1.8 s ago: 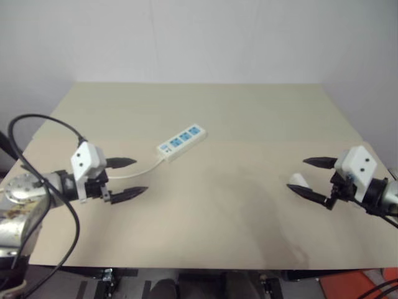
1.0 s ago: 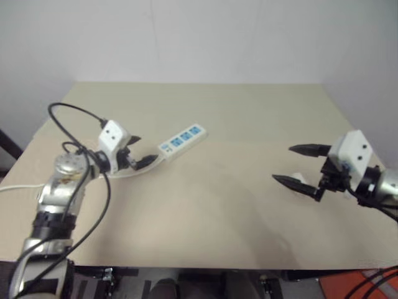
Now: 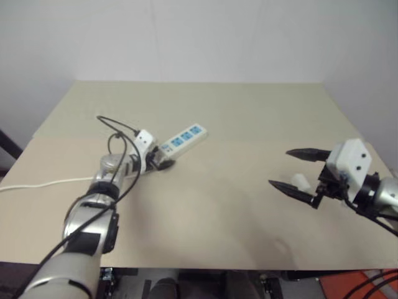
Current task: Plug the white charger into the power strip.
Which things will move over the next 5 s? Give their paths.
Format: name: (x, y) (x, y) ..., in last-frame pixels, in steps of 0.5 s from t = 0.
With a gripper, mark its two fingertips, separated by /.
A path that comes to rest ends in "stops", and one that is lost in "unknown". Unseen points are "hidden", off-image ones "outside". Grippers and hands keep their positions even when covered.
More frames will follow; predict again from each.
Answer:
white power strip with blue sockets: (183, 142) (188, 145) (192, 148) (200, 156) (207, 171) (210, 183) (210, 183) (209, 183) (217, 189) (229, 196) (232, 195)
left gripper: (160, 148)/(176, 161) (165, 149)/(180, 163) (170, 151)/(184, 164) (177, 157)/(187, 171) (185, 166)/(191, 186) (192, 171)/(195, 195) (195, 171)/(198, 194) (194, 172)/(198, 193) (202, 176)/(203, 197) (215, 181)/(213, 203) (217, 181)/(217, 203)
right gripper: (285, 153)/(268, 181) (286, 154)/(268, 182) (286, 156)/(268, 184) (287, 157)/(268, 186) (288, 158)/(269, 186) (288, 160)/(269, 188) (289, 163)/(271, 191) (291, 161)/(273, 190) (294, 159)/(275, 187) (305, 152)/(284, 175) (302, 158)/(285, 174)

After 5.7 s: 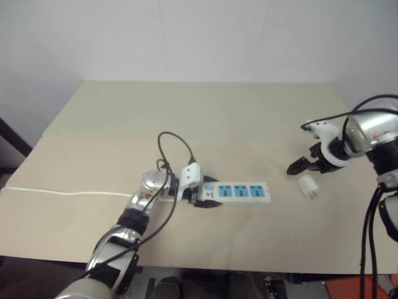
white power strip with blue sockets: (236, 192) (235, 192) (233, 192) (231, 192) (228, 193) (225, 195) (223, 196) (222, 197) (223, 202) (222, 202) (217, 201)
white charger: (308, 186) (304, 180) (299, 174) (294, 167) (252, 159) (216, 175) (208, 181) (206, 183) (210, 189) (212, 191) (206, 190)
left gripper: (220, 181)/(223, 204) (218, 181)/(221, 204) (216, 181)/(220, 204) (214, 181)/(218, 204) (210, 182)/(215, 204) (206, 182)/(211, 205) (205, 184)/(209, 207) (203, 186)/(208, 209) (205, 191)/(210, 214) (205, 191)/(209, 214) (200, 190)/(204, 213)
right gripper: (297, 167)/(287, 173) (294, 166)/(285, 172) (291, 163)/(283, 168) (288, 159)/(281, 164) (245, 151)/(240, 157) (209, 167)/(206, 176) (200, 172)/(198, 182) (200, 174)/(198, 184) (202, 182)/(201, 193) (205, 183)/(204, 195) (200, 183)/(198, 194)

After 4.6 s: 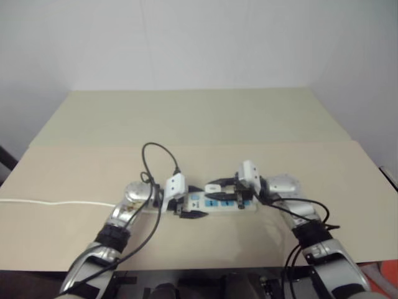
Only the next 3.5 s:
white power strip with blue sockets: (222, 202) (217, 201) (216, 202) (214, 203) (213, 204) (214, 203) (217, 199) (218, 198)
white charger: (213, 191) (207, 190) (206, 191) (204, 192) (203, 192) (204, 192) (207, 188) (208, 188)
left gripper: (205, 191)/(209, 214) (200, 190)/(204, 213) (199, 191)/(203, 214) (196, 192)/(201, 215) (195, 192)/(200, 216) (196, 191)/(200, 215) (198, 185)/(201, 209) (181, 175)/(179, 202)
right gripper: (206, 184)/(204, 196) (200, 183)/(198, 194) (200, 184)/(198, 195) (199, 184)/(196, 197) (201, 183)/(198, 200) (213, 177)/(211, 201) (244, 172)/(243, 197) (262, 165)/(257, 189)

